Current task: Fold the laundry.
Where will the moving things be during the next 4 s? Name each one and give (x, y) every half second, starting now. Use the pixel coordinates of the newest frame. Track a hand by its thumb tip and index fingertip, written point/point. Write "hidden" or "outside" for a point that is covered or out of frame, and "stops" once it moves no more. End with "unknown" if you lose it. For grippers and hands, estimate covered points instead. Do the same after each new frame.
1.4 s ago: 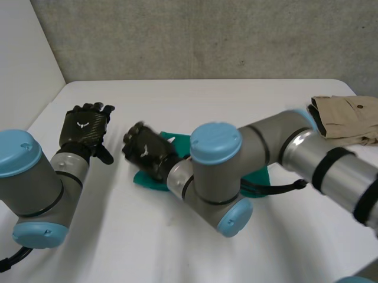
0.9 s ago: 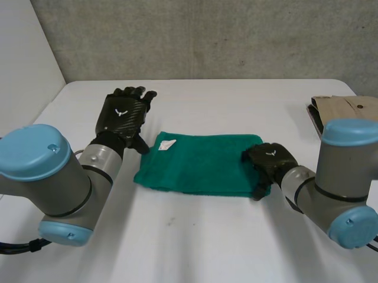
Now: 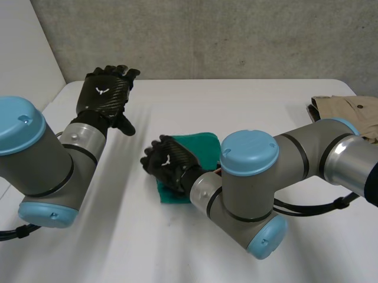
green towel: (192, 169) (192, 169) (192, 169) (192, 169) (190, 166) (187, 162) (256, 144) (317, 118) (352, 101)
left robot hand: (132, 132)/(138, 72) (146, 136)/(162, 75) (160, 140)/(185, 78) (167, 148)/(197, 85) (168, 153)/(199, 91) (168, 154)/(200, 93) (169, 156)/(200, 96) (170, 159)/(201, 98) (171, 160)/(201, 100)
right robot hand: (175, 193)/(142, 161) (198, 183)/(172, 142) (222, 173)/(202, 122) (218, 191)/(201, 140) (207, 197)/(191, 155) (203, 183)/(189, 152) (272, 151)/(258, 123) (337, 130)/(324, 102) (376, 118)/(363, 90)

